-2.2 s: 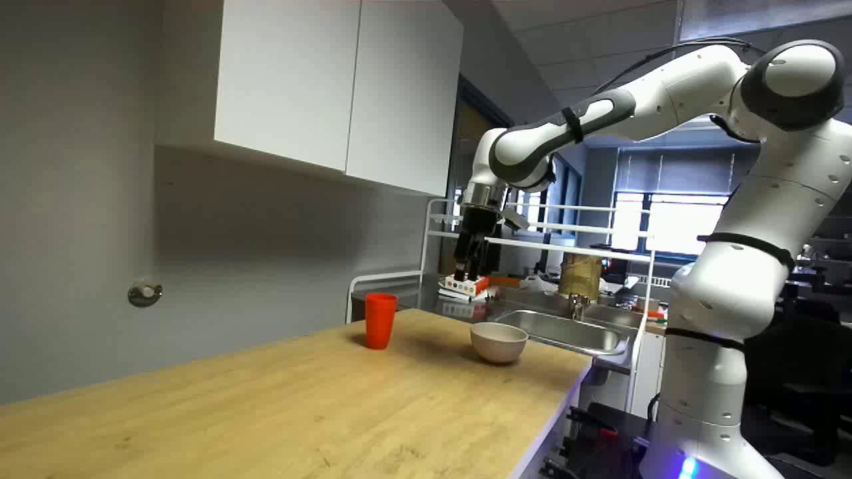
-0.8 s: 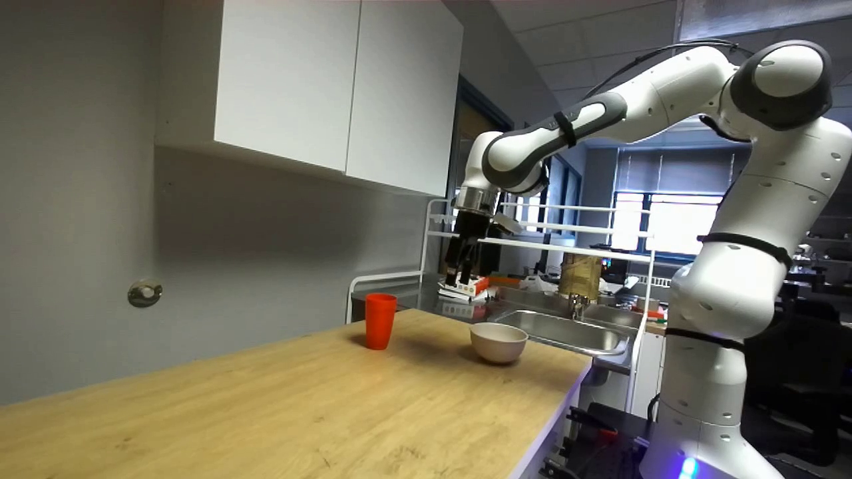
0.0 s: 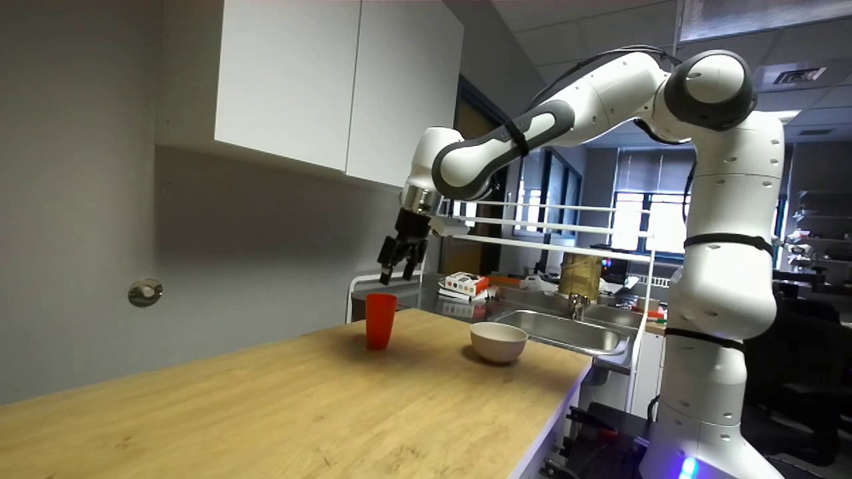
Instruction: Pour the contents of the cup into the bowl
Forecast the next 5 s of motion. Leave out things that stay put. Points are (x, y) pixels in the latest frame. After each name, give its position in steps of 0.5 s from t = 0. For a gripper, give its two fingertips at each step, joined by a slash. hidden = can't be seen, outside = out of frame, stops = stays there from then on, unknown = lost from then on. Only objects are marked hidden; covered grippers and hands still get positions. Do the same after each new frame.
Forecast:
red plastic cup: (379, 321) (379, 321) (379, 321) (379, 321) (378, 321) (382, 320) (401, 319) (425, 317) (443, 314) (447, 302) (448, 300)
gripper: (405, 278)/(385, 282) (381, 271)/(358, 274) (378, 295)/(354, 300) (374, 315)/(357, 319) (366, 317)/(364, 318) (371, 314)/(370, 314) (393, 313)/(392, 313) (418, 314)/(416, 314) (439, 300)/(438, 299) (446, 278)/(446, 276) (446, 292)/(446, 291)

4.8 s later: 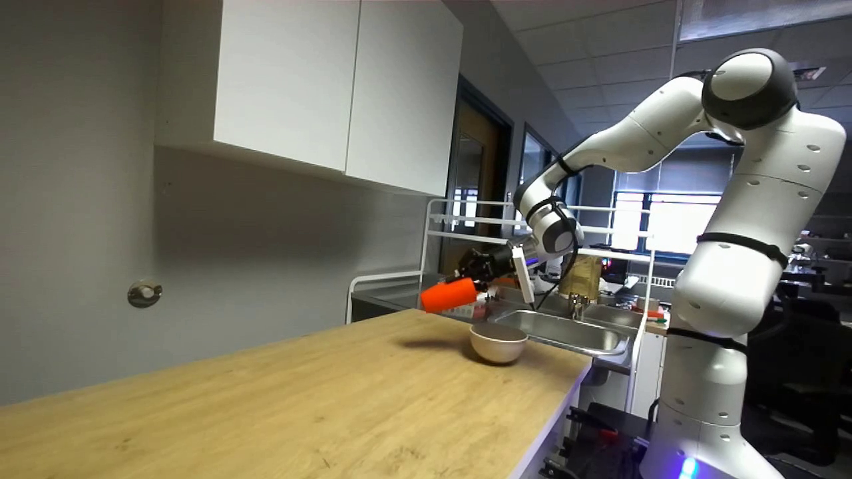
red plastic cup: (449, 295) (447, 306) (448, 311) (454, 305) (457, 297) (459, 289) (459, 281) (457, 271) (457, 264) stops
gripper: (446, 284)/(446, 282) (445, 300)/(445, 299) (449, 300)/(449, 299) (456, 294)/(457, 293) (460, 289)/(460, 288) (466, 281)/(467, 280) (463, 271)/(464, 270) (461, 260)/(462, 259) (461, 254)/(462, 253) (461, 250)/(462, 249) (464, 247)/(464, 246)

